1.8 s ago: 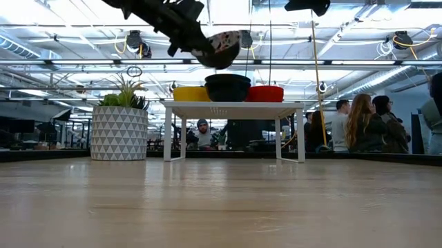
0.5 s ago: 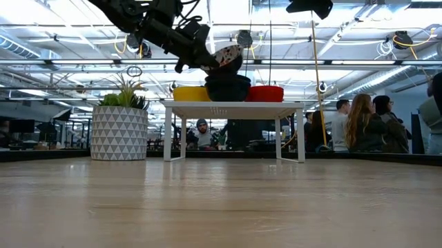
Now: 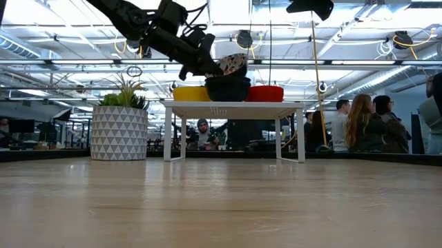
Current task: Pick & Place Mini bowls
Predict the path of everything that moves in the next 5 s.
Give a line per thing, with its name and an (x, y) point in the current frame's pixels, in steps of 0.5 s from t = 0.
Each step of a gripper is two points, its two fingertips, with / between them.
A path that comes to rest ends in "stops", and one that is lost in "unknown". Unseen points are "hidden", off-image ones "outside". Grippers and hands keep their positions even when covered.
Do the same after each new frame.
black bowl with speckled interior: (227, 68) (227, 72) (227, 74) stops
robot's left gripper: (221, 73)/(222, 72) (220, 75)/(222, 74) (218, 76)/(220, 75) (221, 67)/(227, 61) (227, 57)/(230, 47) (224, 62)/(226, 51) (227, 56)/(228, 43) stops
robot's right gripper: (288, 1)/(287, 10) (288, 1)/(287, 11) (288, 1)/(287, 11) (288, 1)/(287, 11) (303, 2)/(302, 15) (418, 20)/(408, 45) outside outside outside outside outside

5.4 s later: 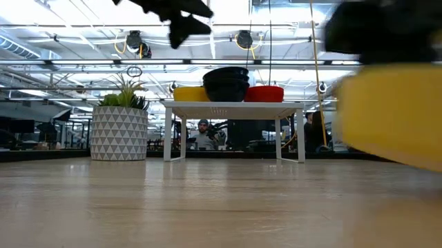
yellow bowl: (411, 117) (290, 126) (194, 133) (188, 144) (184, 151) (184, 152) (184, 152) (185, 152) (183, 152) (186, 117) (192, 50)
robot's left gripper: (214, 31)/(214, 16) outside (170, 9)/outside (169, 9)/outside (156, 29)/(153, 15) (160, 82)/(159, 76) (170, 110)/(174, 110) (174, 143)/(178, 145) (176, 151)/(177, 153) (185, 121)/(185, 121) (187, 45)/(187, 45)
robot's right gripper: (371, 138)/(371, 138) (225, 122)/(225, 122) (204, 136)/(204, 136) (202, 132)/(204, 134) (233, 64)/(234, 72) (295, 4)/(293, 13) (336, 42)/(330, 49) (345, 58)/(338, 66) (349, 80)/(342, 86) (350, 84)/(343, 91) (350, 86)/(343, 92)

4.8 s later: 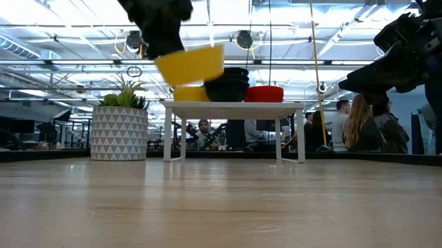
yellow bowl: (191, 65) (193, 28) (193, 67) (193, 82) (192, 85) (191, 87) (191, 88) (191, 91) stops
robot's left gripper: (189, 70)/(190, 69) (182, 29)/(183, 28) (183, 63)/(184, 62) (183, 78)/(184, 78) (181, 82)/(182, 81) (180, 83)/(182, 82) (180, 83)/(182, 82) (185, 71)/(193, 67) (174, 88)/(183, 86) (188, 78)/(195, 74) (164, 50)/(171, 44)

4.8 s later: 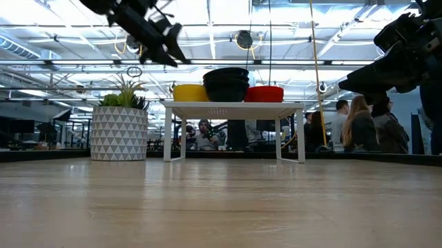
robot's left gripper: (179, 66)/(187, 62) (143, 27)/(147, 18) (115, 49)/(117, 37) (127, 69)/(127, 57) (126, 76)/(125, 63) (126, 81)/(125, 69) stops
robot's right gripper: (350, 87)/(343, 93) (350, 87)/(343, 93) (350, 87)/(343, 93) (350, 87)/(343, 93) (350, 87)/(343, 93) (350, 87)/(343, 93) (350, 76)/(343, 83) (352, 63)/(344, 71) stops

